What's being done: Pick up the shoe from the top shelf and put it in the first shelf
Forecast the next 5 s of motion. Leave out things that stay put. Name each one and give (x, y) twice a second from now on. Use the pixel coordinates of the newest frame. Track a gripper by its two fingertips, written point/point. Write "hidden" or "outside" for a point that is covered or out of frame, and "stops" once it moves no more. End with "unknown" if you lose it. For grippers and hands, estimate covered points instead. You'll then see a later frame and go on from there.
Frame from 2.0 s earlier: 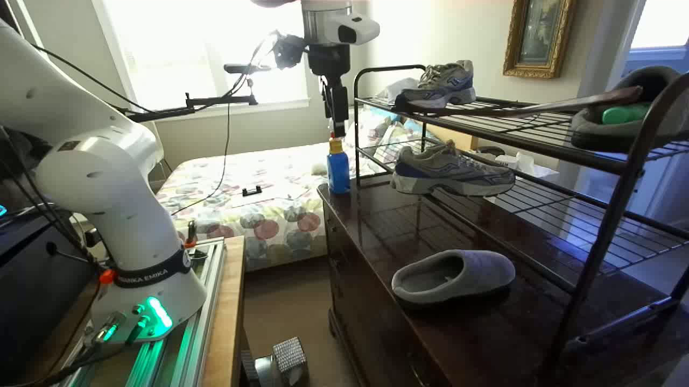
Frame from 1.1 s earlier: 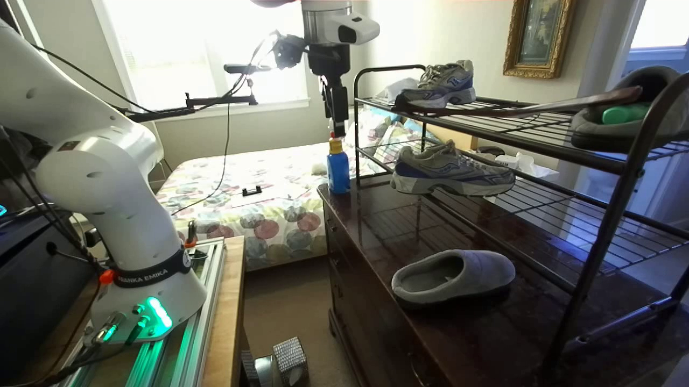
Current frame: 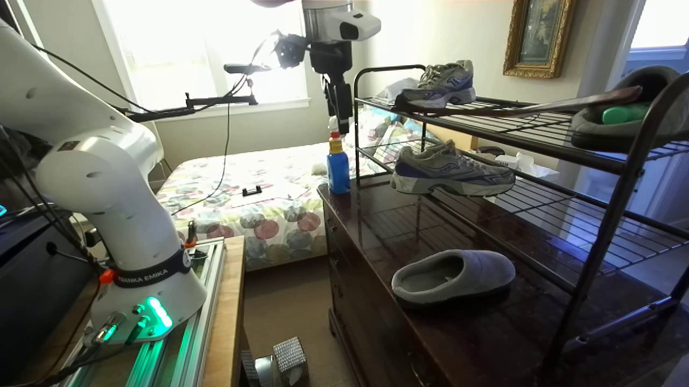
gripper: (345, 134)/(336, 117) (384, 91)/(363, 86) (425, 52)/(398, 58) (457, 35)/(427, 43) (461, 33)/(431, 42) (486, 17)/(451, 33) (490, 42)/(455, 55) (491, 60)/(456, 69) (483, 70)/(448, 75) (484, 73)/(450, 77) (478, 82)/(458, 84)

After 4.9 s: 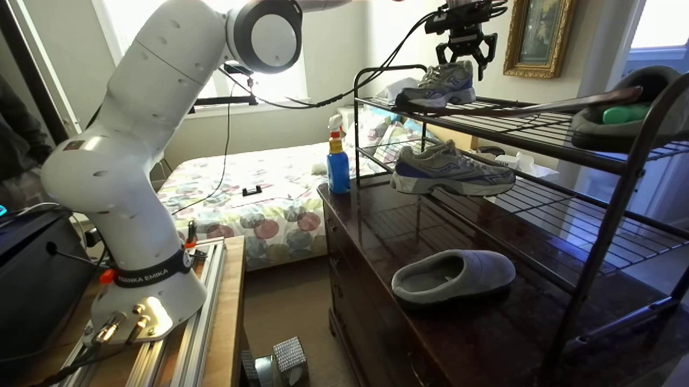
gray and purple sneaker: (439, 89) (428, 70) (417, 52) (401, 31) (372, 14) (362, 19) (354, 26) (345, 32) (334, 45) (320, 65) (306, 85)
gripper: (481, 80)/(456, 83) (472, 83)/(464, 84) (466, 65)/(461, 66) (424, 18)/(420, 18) (385, 2)/(381, 2) (367, 5)/(363, 4) (363, 8)/(359, 8) (334, 12)/(332, 12) (334, 33)/(332, 33) (320, 44)/(319, 44) (299, 60)/(298, 61)

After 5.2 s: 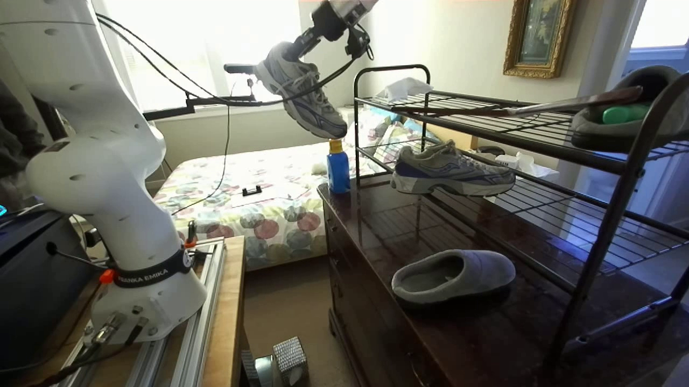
gray and purple sneaker: (300, 92) (288, 100) (289, 105) (292, 109) (301, 115) (311, 120) (324, 126) (337, 132) (347, 136) (356, 139) (362, 140)
gripper: (286, 67)/(284, 68) (275, 73)/(273, 74) (271, 87)/(270, 88) (262, 90)/(262, 92) (268, 94)/(268, 95) (290, 106)/(290, 107) (301, 103)/(301, 104) (312, 115)/(312, 116) (322, 127)/(322, 128) (327, 133)/(327, 134) (330, 134)/(331, 135)

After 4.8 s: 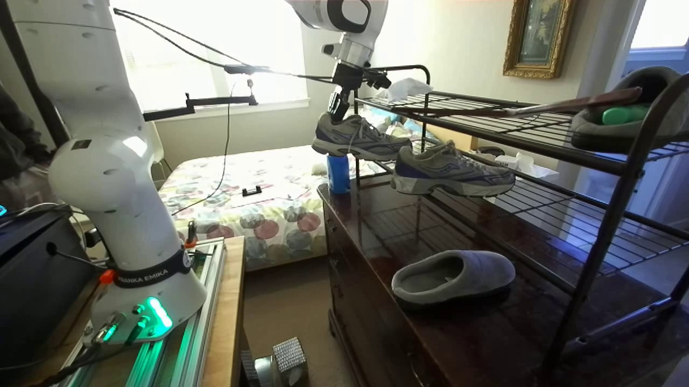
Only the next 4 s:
gray and purple sneaker: (358, 140) (368, 139) (378, 139) (388, 139) (398, 138) (405, 137) (395, 149) (378, 170) (360, 195)
gripper: (330, 132)/(331, 133) (335, 135)/(335, 136) (347, 136)/(348, 137) (356, 137)/(357, 138) (365, 138)/(366, 139) (373, 136)/(374, 137) (372, 136)/(374, 137) (370, 128)/(377, 133) (369, 124)/(378, 130)

